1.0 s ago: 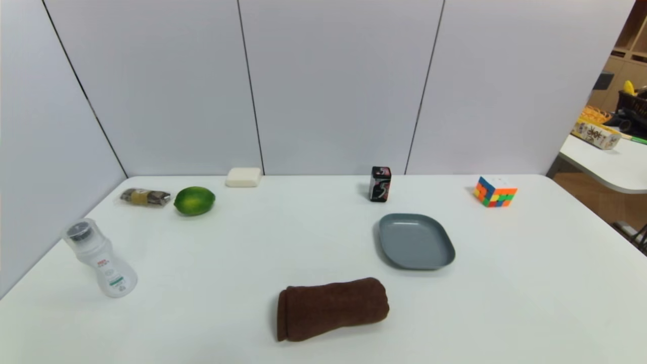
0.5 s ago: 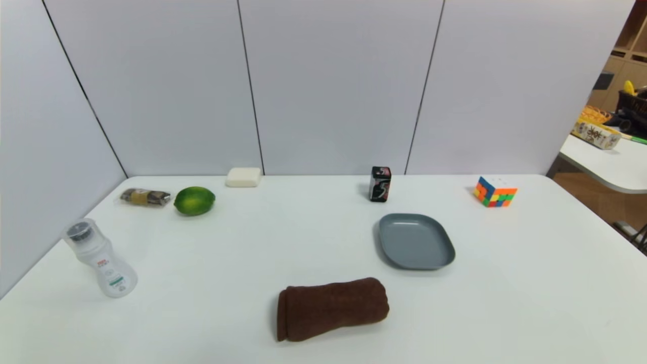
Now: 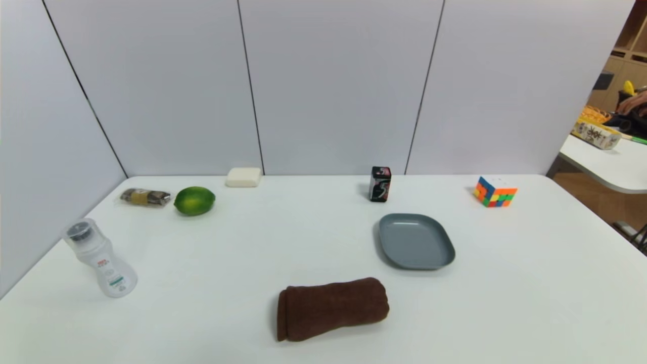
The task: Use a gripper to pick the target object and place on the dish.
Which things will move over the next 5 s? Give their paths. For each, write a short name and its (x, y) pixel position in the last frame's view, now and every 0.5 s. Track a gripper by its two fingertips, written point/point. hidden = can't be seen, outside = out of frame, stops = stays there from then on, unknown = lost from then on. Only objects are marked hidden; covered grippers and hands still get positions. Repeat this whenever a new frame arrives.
rolled brown towel: (332, 308) (332, 308) (332, 308) (332, 308) (332, 308) (332, 308) (332, 308) (332, 308) (331, 306) (358, 275) (386, 243)
robot's right gripper: outside (604, 318)/outside (481, 264)/(508, 214) (402, 282)/(407, 223) (357, 311)/(355, 246) (335, 326)/(333, 262) (330, 339)/(326, 277) (332, 336)/(326, 278) (334, 309)/(333, 295) (343, 280)/(342, 270) (373, 228)/(373, 219)

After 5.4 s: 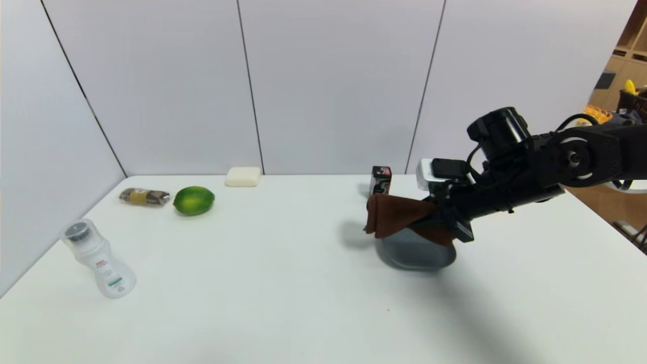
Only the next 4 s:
rolled brown towel: (408, 217) (418, 224) (422, 231) stops
robot's right gripper: (408, 221)/(407, 213) (419, 227)/(419, 219) (423, 239)/(420, 219) (425, 246)/(421, 210) (451, 241)/(445, 192) (527, 266)/(529, 201) (600, 339)/(634, 272) outside outside

